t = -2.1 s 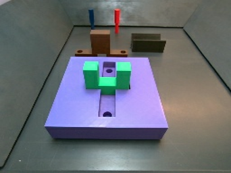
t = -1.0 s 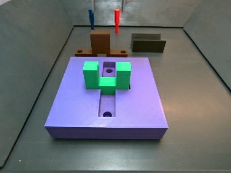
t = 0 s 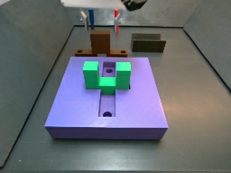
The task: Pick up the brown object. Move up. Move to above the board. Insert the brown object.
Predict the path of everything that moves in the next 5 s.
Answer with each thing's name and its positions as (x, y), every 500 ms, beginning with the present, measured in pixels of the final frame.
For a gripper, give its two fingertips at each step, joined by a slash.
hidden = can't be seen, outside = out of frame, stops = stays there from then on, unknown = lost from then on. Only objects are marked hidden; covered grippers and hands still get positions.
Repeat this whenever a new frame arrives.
brown T-shaped block with two holes: (101, 46) (101, 46) (100, 46) (98, 45) (98, 44) (97, 45) (99, 43) (97, 24) hidden hidden hidden
gripper: (114, 31)/(88, 30) (110, 35)/(84, 33) (110, 42)/(85, 40) (105, 42)/(89, 40) (103, 41)/(92, 40) (103, 41)/(91, 41) (104, 40)/(92, 40) (103, 26)/(91, 25) outside outside outside

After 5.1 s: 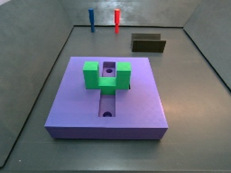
brown T-shaped block with two holes: hidden (153, 0) (142, 1) (130, 3) (119, 5) (108, 8) (97, 13) (100, 40) (105, 55) (108, 71) (109, 79)
gripper: outside outside outside outside outside outside outside (99, 22)/(103, 14) (104, 42)/(107, 34) (110, 56)/(112, 47) (110, 66)/(111, 55)

